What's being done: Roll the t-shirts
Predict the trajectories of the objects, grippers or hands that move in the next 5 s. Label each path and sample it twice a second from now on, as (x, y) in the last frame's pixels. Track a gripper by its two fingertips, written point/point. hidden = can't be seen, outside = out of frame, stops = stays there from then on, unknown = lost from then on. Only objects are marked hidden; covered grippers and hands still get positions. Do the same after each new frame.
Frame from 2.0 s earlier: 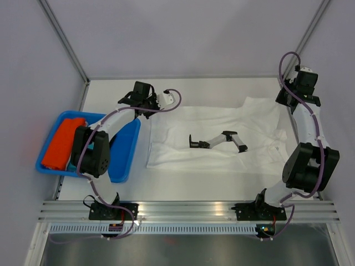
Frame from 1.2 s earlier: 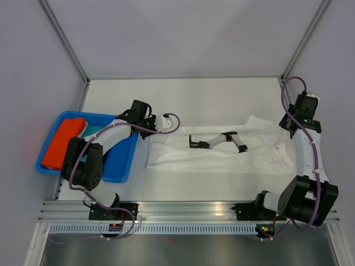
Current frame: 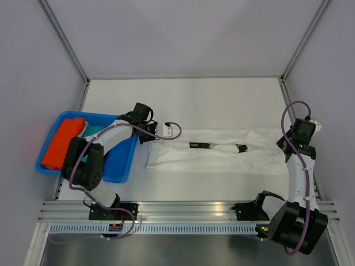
robot's left gripper: (152, 139)/(152, 140) (152, 137)/(152, 142) (158, 136)/(159, 140) (160, 138)/(161, 142) (159, 138)/(160, 142) (159, 138)/(160, 142) (159, 138)/(160, 142) (157, 126)/(159, 130) stops
robot's right gripper: (283, 143)/(283, 143) (284, 137)/(289, 142) (246, 136)/(257, 140) (247, 136)/(254, 138) (248, 142)/(248, 142) (243, 160)/(243, 160) (249, 143)/(250, 144) (278, 134)/(281, 137) (283, 133)/(283, 133) (285, 130)/(287, 132) (291, 128)/(292, 130)

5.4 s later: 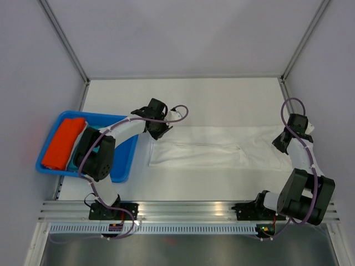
robot's right gripper: (278, 147)/(278, 147) (273, 150)/(273, 150) (282, 135)/(286, 139) (274, 139)/(276, 141) (275, 139)/(275, 139) (278, 139)/(279, 140) (276, 131)/(280, 134) (278, 135)/(278, 135) (279, 136)/(281, 137) (290, 128)/(290, 128) (274, 156)/(274, 156)

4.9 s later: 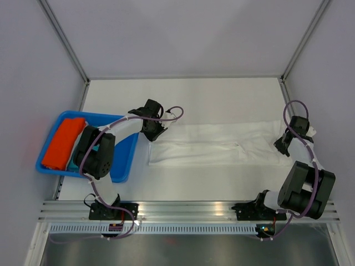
white t-shirt: (222, 144) (218, 138) (207, 127) (208, 126) (208, 127) (208, 130) (205, 134) (203, 136) stops
robot's left gripper: (154, 138)/(155, 140) (152, 135)/(154, 137) (150, 136)/(152, 139) (151, 133)/(155, 139) (157, 141)/(160, 145) (168, 163)/(168, 167) (167, 175)/(167, 180) (155, 126)/(158, 130) (145, 121)/(148, 123) (147, 121)/(150, 123) (157, 125)/(160, 128)
robot's right gripper: (279, 149)/(279, 149) (273, 138)/(273, 138) (258, 104)/(258, 104) (268, 98)/(273, 102) (261, 101)/(264, 104) (235, 87)/(237, 90) (235, 84)/(240, 89) (243, 79)/(250, 83) (236, 104)/(241, 107) (229, 91)/(231, 93) (222, 87)/(224, 90)

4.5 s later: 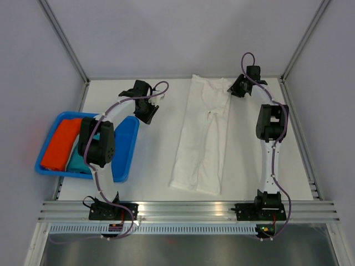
white t-shirt: (203, 136) (202, 135) (202, 135) (202, 135) (202, 135) (202, 135) (202, 135) (202, 133) (203, 131) (204, 128) (204, 128)
robot's left gripper: (146, 121)/(150, 123) (156, 125)/(160, 127) (173, 139)/(175, 145) (158, 151)/(160, 159) (163, 158)/(161, 167) (174, 173)/(168, 181) (176, 179)/(170, 186) (175, 185)/(173, 187) (178, 179)/(178, 179) (180, 167)/(180, 167) (180, 160)/(180, 160)
robot's right gripper: (228, 91)/(231, 93) (223, 88)/(224, 89) (244, 88)/(252, 92) (236, 111)/(246, 111) (222, 123)/(231, 117) (224, 184)/(221, 176) (223, 193)/(219, 186) (221, 190)/(220, 189) (221, 189)/(221, 189) (222, 183)/(222, 183) (221, 171)/(221, 171)

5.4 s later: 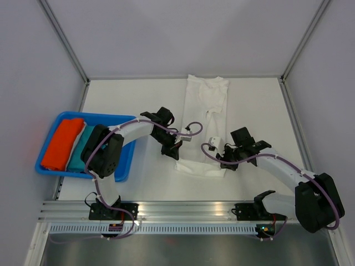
robot's left gripper: (179, 159)/(179, 159) (178, 158)/(178, 158) (177, 157)/(177, 157) (175, 157)/(175, 157) (173, 150)/(174, 152) (181, 153)/(182, 155) (178, 152)/(179, 154) (175, 161)/(173, 168) (175, 161)/(175, 163) (172, 158)/(172, 158) (171, 161)/(171, 161)
robot's right gripper: (220, 167)/(220, 167) (225, 145)/(226, 144) (216, 161)/(216, 161) (216, 168)/(216, 168) (215, 165)/(215, 165) (215, 164)/(215, 164) (215, 165)/(215, 165) (213, 159)/(213, 159) (211, 154)/(213, 154) (209, 171)/(211, 162) (208, 176)/(208, 172)

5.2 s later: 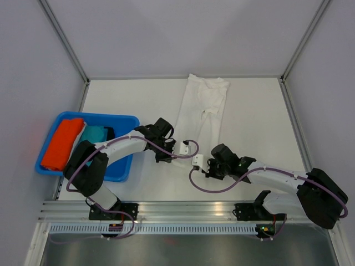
white t-shirt: (200, 124) (196, 129) stops
robot's left gripper: (170, 162)/(170, 162) (168, 165)/(168, 165) (169, 159)/(169, 159) (169, 155)/(169, 156) (170, 152)/(170, 153) (166, 140)/(167, 142) (170, 154)/(170, 155) (169, 151)/(169, 155) (167, 159)/(166, 166) (167, 159)/(167, 159) (170, 156)/(170, 156)
robot's right gripper: (208, 173)/(208, 173) (211, 170)/(211, 170) (210, 161)/(210, 161) (213, 145)/(214, 144) (204, 162)/(204, 162) (206, 162)/(206, 162) (207, 160)/(207, 160) (208, 160)/(208, 160) (206, 152)/(210, 147) (210, 174)/(212, 166) (207, 170)/(207, 170)

